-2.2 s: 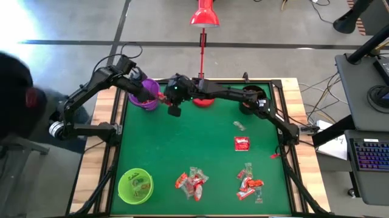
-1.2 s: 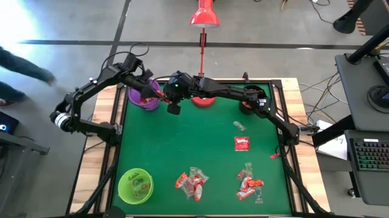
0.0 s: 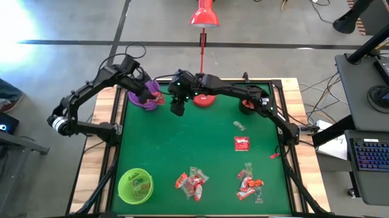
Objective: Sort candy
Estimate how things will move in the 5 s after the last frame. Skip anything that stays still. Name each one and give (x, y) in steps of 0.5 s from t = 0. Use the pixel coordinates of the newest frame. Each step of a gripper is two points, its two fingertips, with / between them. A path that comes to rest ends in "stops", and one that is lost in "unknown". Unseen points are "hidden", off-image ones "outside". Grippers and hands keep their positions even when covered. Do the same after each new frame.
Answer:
red candy packet: (156, 98) (143, 91) (140, 92) (147, 98) stops
robot's left gripper: (155, 98)/(155, 98) (142, 90)/(142, 90) (137, 91)/(137, 92) (135, 92)/(138, 95) stops
robot's right gripper: (171, 103)/(172, 98) (202, 120)/(203, 116) (203, 134)/(205, 129) (203, 138)/(205, 133) (218, 143)/(220, 138) (236, 153)/(240, 150) (244, 163)/(250, 161) (248, 179)/(254, 176) (251, 188)/(256, 182) (257, 181)/(260, 177) (256, 183)/(256, 183)

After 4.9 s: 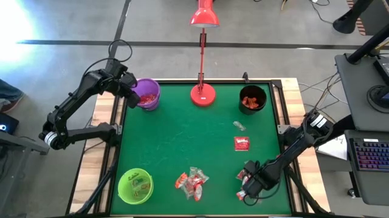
robot's left gripper: (134, 93)/(137, 97) (136, 95)/(139, 99) (136, 94)/(139, 98) (137, 93)/(140, 96) (137, 93)/(140, 96) (137, 92)/(140, 96) (137, 92)/(140, 96) (137, 92)/(140, 96) (139, 96)/(142, 100) stops
robot's right gripper: (258, 181)/(258, 180) (243, 174)/(244, 173) (232, 140)/(232, 140) (238, 103)/(239, 102) (247, 92)/(248, 91) (246, 97)/(251, 95) (240, 125)/(244, 122) (249, 149)/(253, 146) (230, 160)/(233, 157) (213, 166)/(215, 162) (206, 175)/(207, 171)

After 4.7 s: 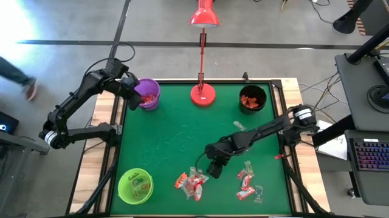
green candy in clear wrapper: (202, 176) (202, 176) (202, 176) (201, 175) (200, 174) (197, 173) (192, 169) (180, 141) (172, 119) (168, 109) (169, 109)
robot's left gripper: (141, 97)/(144, 102) (141, 97)/(144, 102) (141, 97)/(144, 102) (141, 97)/(144, 102) (141, 97)/(144, 102) (143, 97)/(146, 102) (143, 100)/(146, 105) (147, 106)/(148, 111) (154, 111)/(152, 115) (164, 103)/(162, 107) (169, 102)/(167, 106)
robot's right gripper: (212, 172)/(214, 168) (206, 175)/(207, 171) (204, 174)/(205, 169) (200, 173)/(202, 170) (201, 175)/(203, 171) (201, 178)/(203, 175) (198, 175)/(198, 175) (184, 147)/(184, 147) (171, 115)/(171, 115) (170, 110)/(170, 110) (170, 109)/(170, 109)

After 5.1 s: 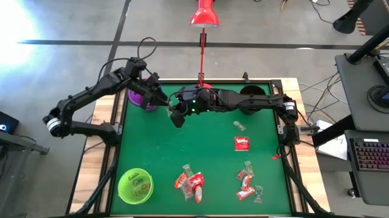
green candy in clear wrapper: (170, 109) (170, 109) (169, 110) (163, 116) (145, 130) (133, 141) (137, 145) (141, 163) (136, 177) (138, 183) (139, 184)
robot's left gripper: (170, 101)/(168, 105) (170, 104)/(170, 105) (169, 105)/(169, 105) (163, 110)/(163, 110) (143, 128)/(143, 128) (126, 140)/(126, 140) (139, 137)/(139, 137) (139, 163)/(139, 163) (134, 173)/(134, 173) (137, 175)/(134, 179) (154, 141)/(153, 147)
robot's right gripper: (170, 109)/(170, 109) (171, 107)/(171, 107) (171, 108)/(171, 107) (173, 110)/(176, 107) (188, 116)/(190, 113) (193, 118)/(195, 115) (193, 118)/(195, 115) (195, 119)/(197, 117) (195, 119)/(197, 117) (195, 120)/(197, 116) (200, 123)/(202, 121)

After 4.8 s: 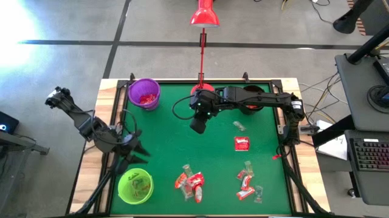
red candy in clear wrapper: (241, 174) (241, 174) (241, 174) (241, 174) hidden hidden hidden hidden hidden hidden (159, 139)
robot's left gripper: (150, 158)/(148, 163) (149, 132)/(149, 138) (145, 128)/(145, 134) (143, 127)/(143, 133) (143, 127)/(143, 133) (143, 127)/(143, 133) (143, 127)/(143, 133) (143, 127)/(143, 133) (144, 131)/(144, 137) (148, 134)/(148, 140) (153, 136)/(153, 142)
robot's right gripper: (194, 119)/(196, 116) (213, 125)/(216, 122) (226, 138)/(231, 133) (234, 162)/(241, 158) (236, 171)/(244, 170) (238, 176)/(244, 175) (239, 176)/(243, 176) (224, 170)/(224, 170) (185, 144)/(185, 143) (167, 142)/(167, 142) (162, 140)/(162, 140)

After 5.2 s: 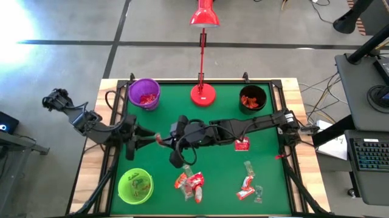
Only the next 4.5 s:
red candy in clear wrapper: (159, 139) (160, 138) (160, 138) (160, 138) (157, 144) (143, 167) (134, 179) (134, 181) stops
robot's left gripper: (156, 135)/(156, 140) (160, 134)/(160, 139) (161, 136)/(161, 136) (161, 137)/(161, 137) (161, 138)/(161, 138) (146, 158)/(146, 158) (131, 180)/(131, 180) (132, 179)/(131, 183) (138, 157)/(137, 162) (139, 148)/(138, 153)
robot's right gripper: (161, 141)/(161, 141) (160, 141)/(160, 140) (160, 140)/(160, 139) (160, 135)/(161, 133) (159, 138)/(161, 132) (169, 152)/(170, 145) (178, 155)/(180, 148) (189, 152)/(192, 146) (216, 153)/(221, 148) (225, 151)/(230, 146)

